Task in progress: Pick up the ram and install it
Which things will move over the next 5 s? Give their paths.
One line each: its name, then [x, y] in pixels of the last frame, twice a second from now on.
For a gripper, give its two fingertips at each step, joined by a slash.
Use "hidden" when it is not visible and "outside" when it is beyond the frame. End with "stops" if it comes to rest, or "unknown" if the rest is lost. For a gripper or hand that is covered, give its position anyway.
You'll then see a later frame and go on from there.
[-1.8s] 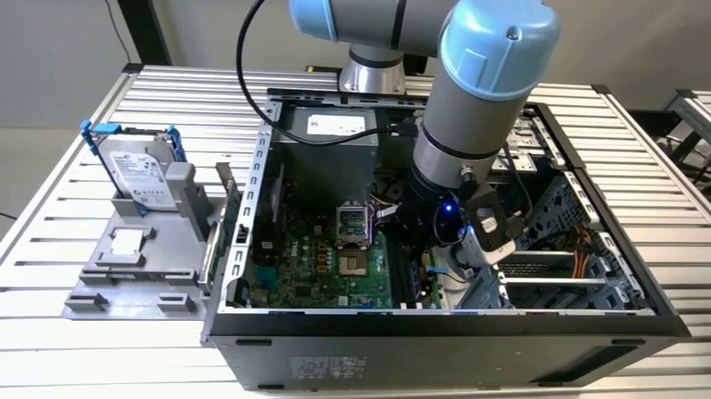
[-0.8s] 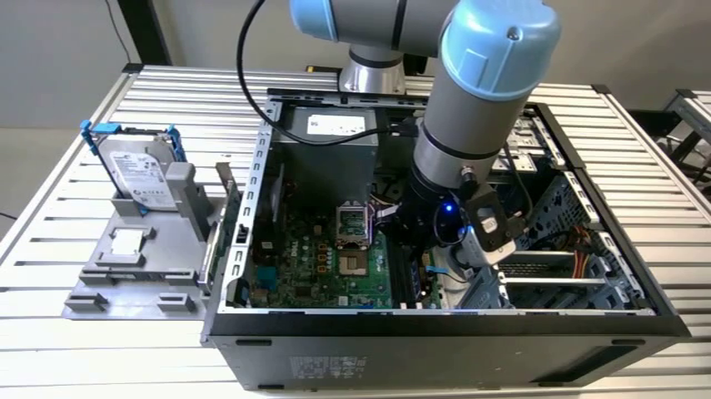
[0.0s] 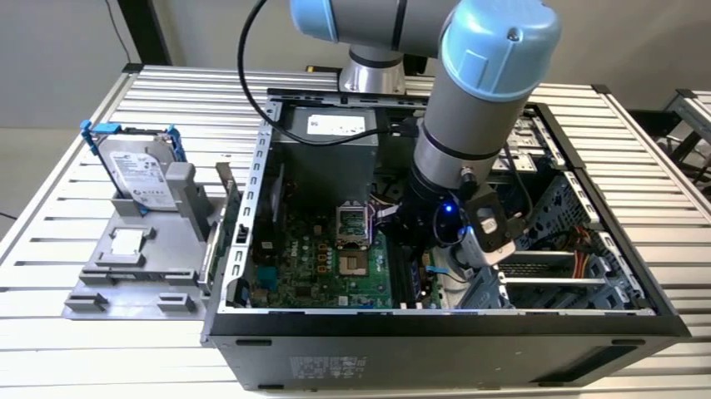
gripper: [413, 255]/[413, 255] [412, 256]/[412, 256] [412, 257]/[412, 257] [411, 258]/[411, 258] [443, 255]/[383, 251] [445, 249]/[384, 246] [450, 240]/[386, 236] [451, 235]/[387, 231] [417, 239]/[417, 239] stops

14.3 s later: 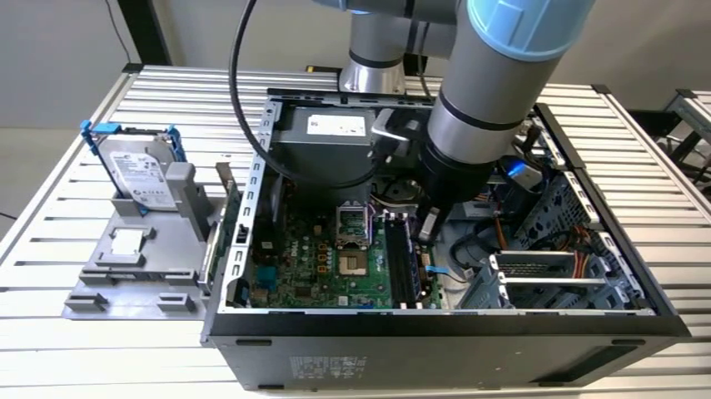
gripper: [418, 239]/[418, 239] [418, 240]/[418, 240] [418, 241]/[418, 241] [417, 243]/[417, 243] [416, 244]/[416, 244] [415, 245]/[415, 245] [415, 245]/[415, 245] [414, 246]/[414, 246] stops

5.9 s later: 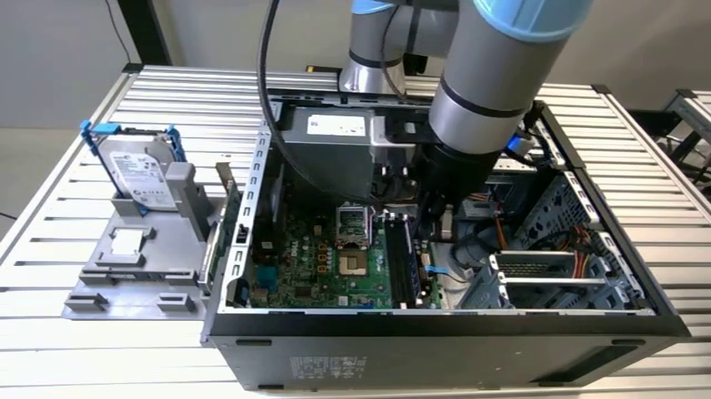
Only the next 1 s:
gripper: [419, 235]/[419, 235] [423, 225]/[423, 225] [425, 219]/[425, 219]

